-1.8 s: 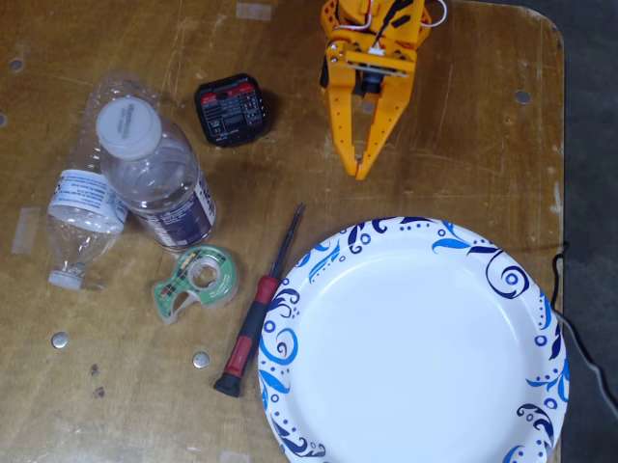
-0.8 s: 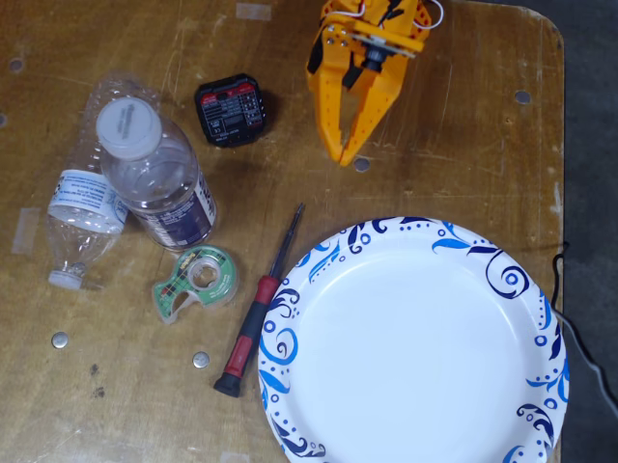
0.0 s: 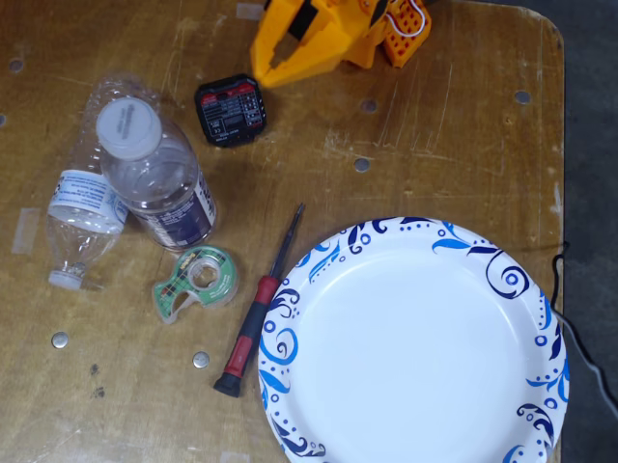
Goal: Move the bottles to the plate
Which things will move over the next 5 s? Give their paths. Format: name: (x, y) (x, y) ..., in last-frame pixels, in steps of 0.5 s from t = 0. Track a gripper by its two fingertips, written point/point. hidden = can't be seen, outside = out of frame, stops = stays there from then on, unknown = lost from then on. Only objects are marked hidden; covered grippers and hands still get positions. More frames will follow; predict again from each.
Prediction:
vitaminwater bottle with purple label: (157, 176) (157, 176) (157, 176) (157, 176) (157, 176) (155, 173) (152, 167) (250, 177) (350, 191) (414, 240) (438, 272)
green tape dispenser: (195, 283) (195, 283) (195, 283) (195, 283) (195, 283) (195, 283) (195, 283) (200, 297) (204, 309) stops
gripper: (263, 81)/(263, 81) (197, 49)/(186, 43) (179, 71)/(143, 50) (152, 139)/(120, 117) (137, 149)/(105, 127) (125, 159)/(94, 137) (107, 146)/(88, 129) (209, 119)/(170, 116) (378, 145)/(331, 154) (468, 205)/(421, 218) (486, 266)/(440, 278)

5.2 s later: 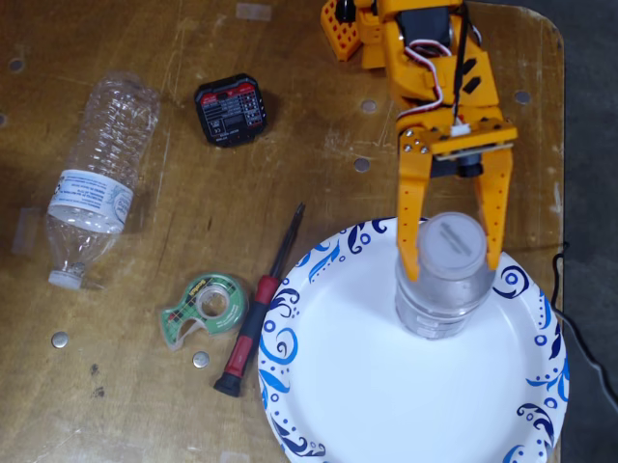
vitaminwater bottle with purple label: (444, 277) (457, 282) (462, 283) (481, 283) (487, 284) stops
gripper: (489, 277)/(444, 288) (505, 292)/(461, 303) (510, 294)/(466, 305) (540, 291)/(489, 306) (552, 287)/(492, 307) (567, 274)/(477, 310) (601, 173)/(499, 239) (255, 107)/(172, 108) (125, 268)/(67, 224) (48, 265)/(24, 220) (27, 279)/(4, 242)

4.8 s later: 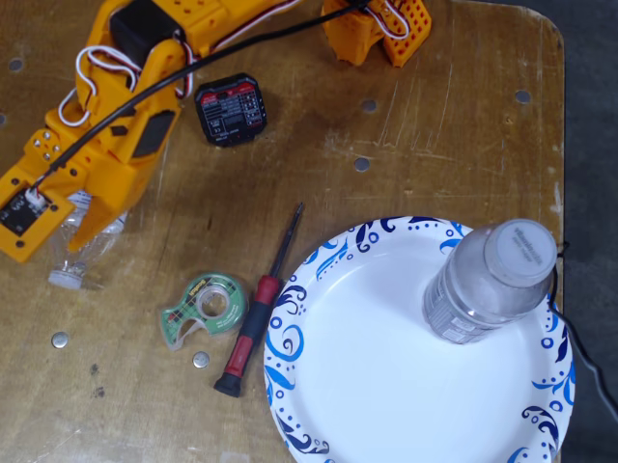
clear water bottle with white label: (99, 177) (98, 179) (98, 179) (98, 179) (101, 177) (97, 179) (78, 179) (66, 180) (216, 269) (341, 262) (361, 51)
gripper: (36, 258)/(15, 221) (44, 305)/(19, 270) (49, 287)/(24, 252) (61, 305)/(37, 272) (61, 308)/(41, 280) (43, 301)/(34, 288) outside outside (197, 259)/(163, 261) (354, 358)/(320, 359) (365, 86)/(332, 90)

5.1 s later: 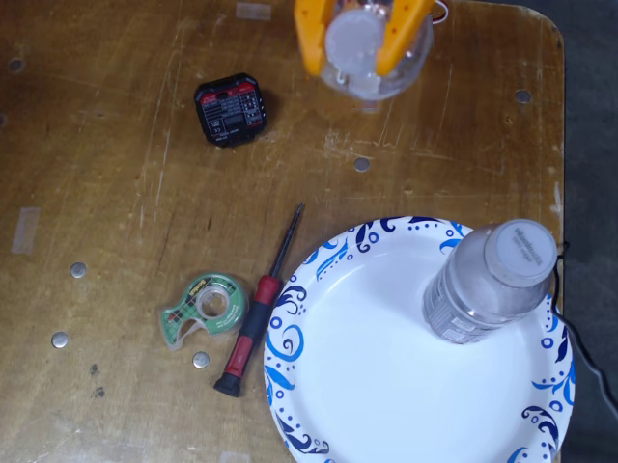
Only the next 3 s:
clear water bottle with white label: (373, 44) (338, 161) (322, 268) (335, 360) (343, 417) stops
gripper: (367, 82)/(336, 85) (329, 163)/(296, 166) (335, 398)/(309, 394) outside outside outside outside

